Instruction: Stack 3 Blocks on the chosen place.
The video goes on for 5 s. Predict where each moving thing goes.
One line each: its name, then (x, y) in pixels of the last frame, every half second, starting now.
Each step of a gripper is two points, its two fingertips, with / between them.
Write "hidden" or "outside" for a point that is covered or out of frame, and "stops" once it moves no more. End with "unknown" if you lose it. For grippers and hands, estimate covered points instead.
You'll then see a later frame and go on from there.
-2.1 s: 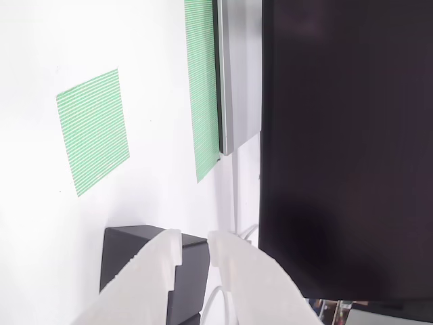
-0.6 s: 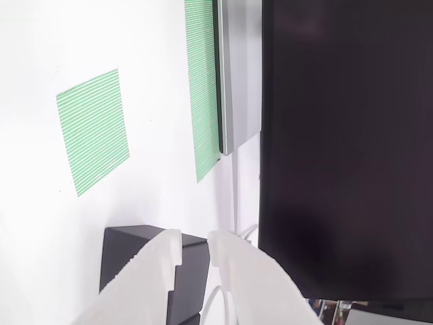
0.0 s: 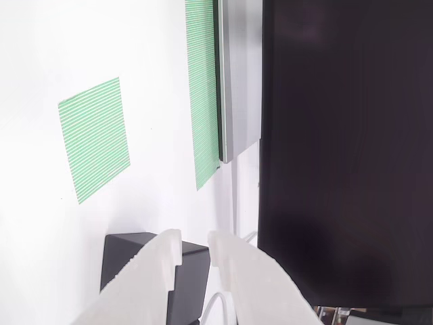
smooth black cube: (154, 280) (156, 233) (173, 185) (213, 151) (262, 180) (312, 218) (273, 226) (266, 223) stops
textured black cube: (183, 324) (169, 302) (195, 268) (244, 246) (285, 295) (341, 322) hidden hidden hidden hidden hidden
black cube with seam: hidden (210, 324) (231, 319) (265, 311) hidden hidden hidden hidden hidden hidden hidden
white gripper: (179, 231)/(210, 232) (179, 231)/(210, 232) (179, 231)/(273, 231) (179, 231)/(378, 230) (179, 231)/(415, 237) (179, 231)/(417, 238) (177, 231)/(378, 230) (176, 231)/(362, 228) stops

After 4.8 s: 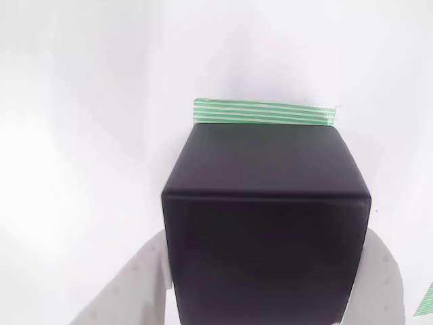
smooth black cube: (266, 221) (266, 221) (273, 223) (280, 225) (286, 226) hidden hidden hidden hidden hidden (134, 20)
textured black cube: hidden hidden hidden hidden hidden hidden (299, 209) (288, 196) (294, 212) (276, 208) (262, 205)
black cube with seam: hidden hidden hidden hidden hidden hidden (294, 309) (290, 311) (291, 323) (257, 318) (230, 315)
white gripper: (176, 231)/(361, 228) (176, 231)/(361, 228) (177, 231)/(387, 235) (178, 231)/(413, 242) (179, 231)/(432, 247) (179, 231)/(432, 247) (179, 231)/(432, 247) (179, 231)/(424, 239) (178, 231)/(391, 232) (177, 230)/(371, 229) (176, 230)/(354, 227)

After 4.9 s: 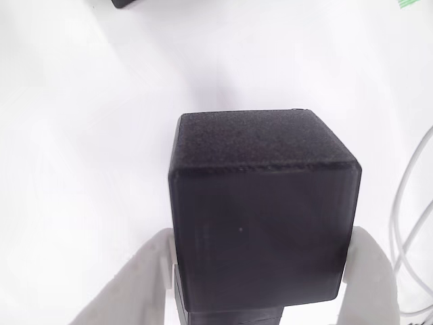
smooth black cube: (122, 1) (182, 95) (223, 137) (236, 140) (233, 141) (232, 138) hidden hidden hidden hidden hidden
textured black cube: (262, 205) (262, 205) (262, 205) (262, 205) (266, 205) (268, 195) hidden hidden hidden hidden hidden
black cube with seam: (230, 315) hidden hidden hidden hidden hidden (248, 187) (296, 201) (298, 219) (271, 228) (263, 228)
white gripper: (176, 230)/(354, 227) (176, 230)/(354, 227) (176, 230)/(354, 227) (176, 230)/(354, 227) (178, 230)/(360, 227) (179, 230)/(406, 235) (179, 231)/(417, 237) (179, 231)/(417, 237) (179, 231)/(404, 234) (176, 231)/(369, 229) (175, 231)/(357, 228)

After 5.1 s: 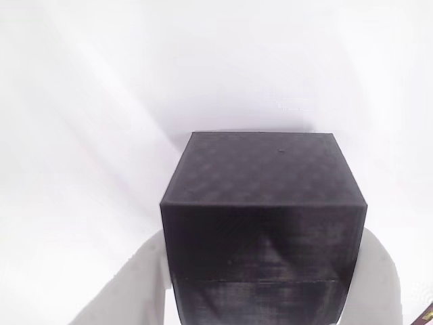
textured black cube: hidden hidden (152, 3) (211, 6) (221, 14) (225, 23) (256, 42) (267, 54) (282, 66) (286, 71) (287, 75)

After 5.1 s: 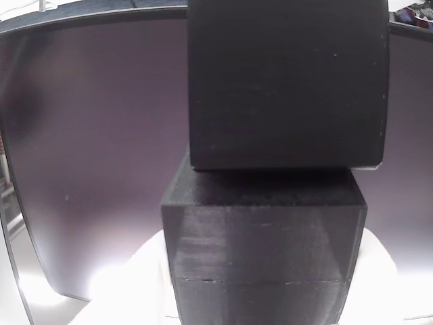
smooth black cube: hidden hidden hidden hidden hidden (62, 134) (107, 138) (119, 137) (121, 138) stops
textured black cube: (287, 76) (303, 73) (325, 7) hidden hidden (141, 137) (190, 143) (203, 143) (207, 148) stops
black cube with seam: (262, 227) (277, 229) (299, 150) (137, 97) (43, 69) (226, 142) (314, 164) (329, 165) (331, 173) stops
white gripper: (175, 231)/(357, 227) (178, 231)/(376, 230) (179, 231)/(388, 232) (179, 231)/(289, 232) (179, 231)/(210, 232) stops

